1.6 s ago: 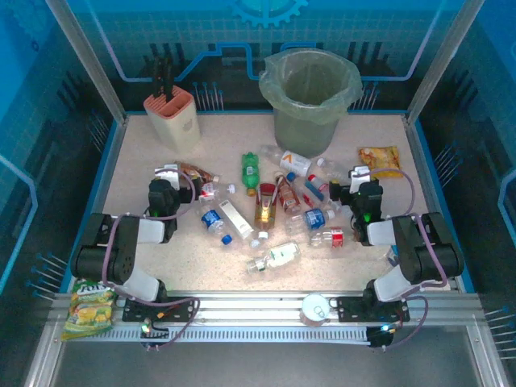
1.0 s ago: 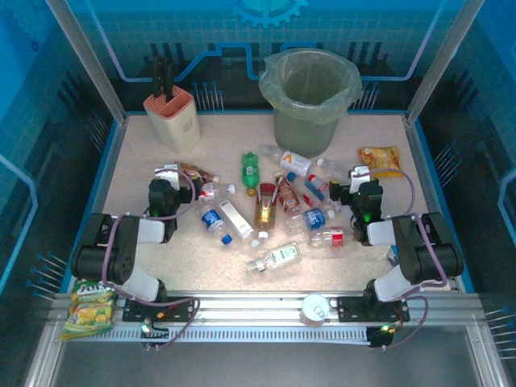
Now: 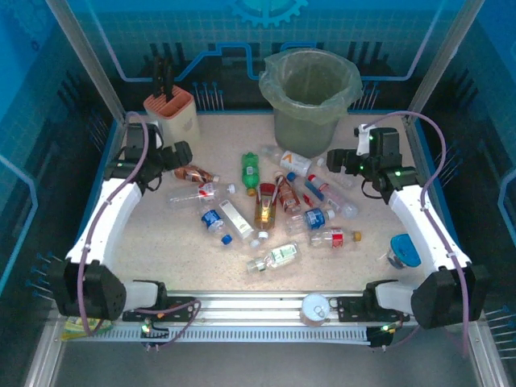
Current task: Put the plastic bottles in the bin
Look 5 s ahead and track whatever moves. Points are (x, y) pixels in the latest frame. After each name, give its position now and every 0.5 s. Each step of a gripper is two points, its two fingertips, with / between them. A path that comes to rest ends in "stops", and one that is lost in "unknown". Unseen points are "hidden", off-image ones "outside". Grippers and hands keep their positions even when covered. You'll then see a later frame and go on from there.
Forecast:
clear bottle with red label and white cap: (200, 193) (200, 190) (201, 187) (201, 183) (218, 177) (234, 171) (257, 137) (296, 76) (320, 76) hidden hidden
robot's left gripper: (157, 161)/(184, 152) (173, 213)/(181, 187) (183, 209)/(184, 188) (180, 196)/(180, 179) (211, 154)/(219, 141) (220, 161)/(228, 149) (213, 157)/(225, 136) (195, 177)/(208, 155) (193, 208)/(210, 189) (199, 232)/(217, 213) (209, 239)/(226, 221)
robot's right gripper: (333, 157)/(362, 157) (316, 177)/(344, 175) (317, 183)/(346, 179) (302, 174)/(328, 165) (244, 176)/(259, 155) (239, 179)/(248, 167) (243, 163)/(252, 153) (299, 73)/(314, 67) (312, 87)/(325, 85) (304, 89)/(328, 84) (308, 74)/(337, 69)

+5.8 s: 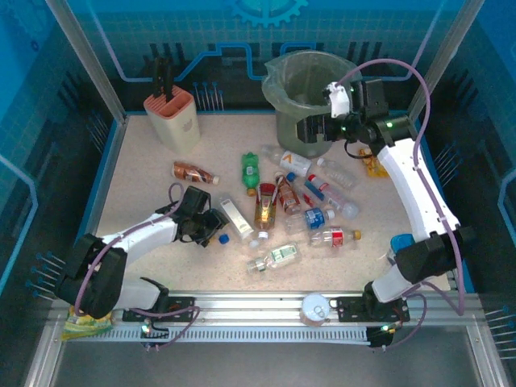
clear bottle with blue label and blue cap: (213, 221) (232, 193) (252, 164) (270, 138) (288, 112) (301, 98) (311, 93) (319, 90) (314, 99) hidden hidden
robot's left gripper: (215, 237)/(225, 225) (221, 195)/(232, 188) (252, 180)/(260, 176) (256, 178)/(264, 175) (246, 180)/(262, 176) (225, 210)/(246, 197) (204, 204)/(224, 187) (184, 192)/(201, 171) (192, 186)/(206, 164) (205, 188)/(216, 167) (206, 189)/(211, 177)
robot's right gripper: (299, 129)/(325, 125) (284, 151)/(305, 148) (254, 153)/(270, 154) (251, 152)/(260, 153) (273, 120)/(283, 119) (309, 63)/(322, 62) (312, 71)/(325, 69) (312, 83)/(326, 80) (311, 69)/(339, 63) (306, 79)/(335, 71) (303, 114)/(330, 108)

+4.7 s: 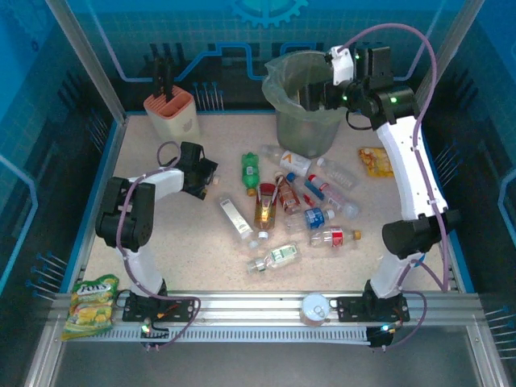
brown coffee bottle: (195, 173) (210, 165) (225, 157) (238, 149) (254, 141) (269, 133) (285, 114) (304, 79) (316, 87) (318, 91) hidden
robot's left gripper: (206, 190)/(214, 170) (207, 187)/(210, 178) (206, 169)/(211, 162) (251, 176)/(257, 174) (264, 182)/(269, 180) (257, 181)/(273, 177) (233, 195)/(257, 185) (225, 224)/(251, 213) (225, 234)/(251, 223) (228, 240)/(253, 227) (232, 241)/(255, 228)
robot's right gripper: (302, 94)/(329, 87) (306, 122)/(332, 116) (300, 137)/(323, 135) (260, 141)/(278, 141) (255, 141)/(264, 142) (258, 140)/(267, 141) (281, 92)/(293, 88) (295, 57)/(310, 53) (311, 70)/(324, 68) (307, 78)/(332, 75) (303, 75)/(332, 70)

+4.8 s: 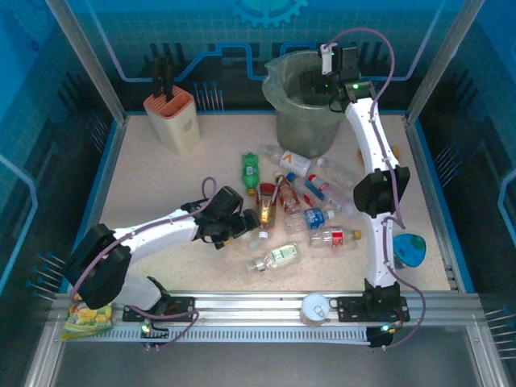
clear square bottle with white label: (237, 220) (236, 222) (234, 212) (259, 189) (275, 173) (280, 168) (285, 163) (301, 117) (314, 76) (314, 84) (312, 94)
robot's left gripper: (231, 239)/(255, 226) (236, 240)/(252, 230) (234, 223)/(248, 217) (256, 183)/(268, 182) (273, 191)/(282, 194) (274, 192)/(284, 195) (269, 187)/(286, 193) (247, 195)/(270, 196) (247, 217)/(271, 218) (247, 224)/(270, 226) (250, 226)/(272, 228)
robot's right gripper: (305, 80)/(332, 75) (302, 72)/(331, 65) (302, 115)/(325, 111) (279, 151)/(300, 151) (272, 149)/(290, 152) (277, 148)/(288, 150) (281, 145)/(292, 147) (303, 86)/(316, 84) (320, 40)/(334, 41) (312, 67)/(325, 68) (305, 80)/(324, 82)

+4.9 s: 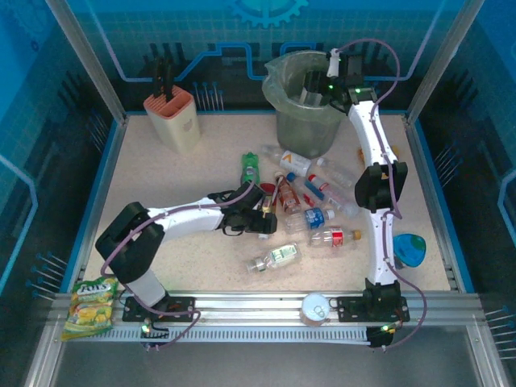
clear square bottle with white label: (314, 91) (305, 104) (303, 106) (303, 106) (303, 106) (303, 106) (303, 106) (303, 106) hidden hidden hidden
amber bottle with red and gold label: (265, 209) (265, 207) (264, 206) (267, 182) (270, 173) (273, 168) (292, 120) (312, 77) (317, 81) (313, 97) (304, 107)
robot's left gripper: (249, 226)/(271, 227) (254, 225)/(272, 227) (254, 223)/(269, 225) (257, 197)/(272, 202) (263, 188)/(274, 194) (266, 188)/(277, 194) (251, 188)/(272, 198) (230, 206)/(255, 207) (224, 214)/(250, 215) (229, 201)/(254, 200) (238, 193)/(262, 189)
robot's right gripper: (307, 80)/(323, 82) (308, 76)/(332, 79) (321, 61)/(347, 61) (278, 124)/(301, 122) (270, 146)/(288, 148) (272, 144)/(283, 146) (291, 98)/(304, 96) (316, 39)/(335, 37) (315, 62)/(332, 61) (310, 79)/(326, 78) (306, 80)/(332, 78)

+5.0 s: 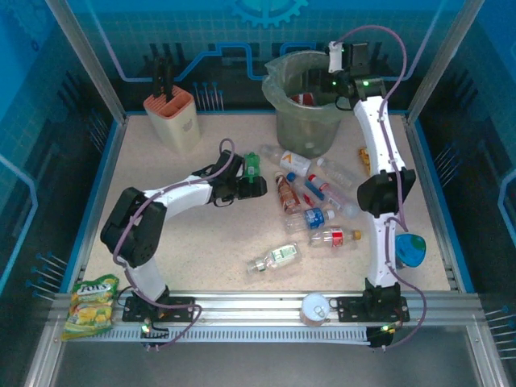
green bottle with yellow cap: (251, 173) (251, 173) (251, 173) (259, 177) (266, 181) (273, 183) (280, 161) (298, 106) (307, 82) (308, 88) (304, 97)
robot's left gripper: (238, 193)/(262, 189) (242, 194)/(262, 191) (247, 190)/(255, 189) (246, 190)/(254, 190) (259, 200)/(265, 202) (264, 202)/(270, 205) (262, 190)/(279, 199) (255, 204)/(274, 216) (252, 229)/(272, 245) (260, 246)/(280, 265) (258, 253)/(277, 273)
robot's right gripper: (306, 79)/(332, 77) (316, 73)/(344, 70) (307, 141)/(329, 142) (293, 167)/(311, 175) (271, 166)/(285, 177) (273, 163)/(282, 170) (278, 146)/(288, 152) (296, 85)/(310, 83) (312, 44)/(330, 41) (299, 75)/(314, 73) (295, 83)/(314, 81)

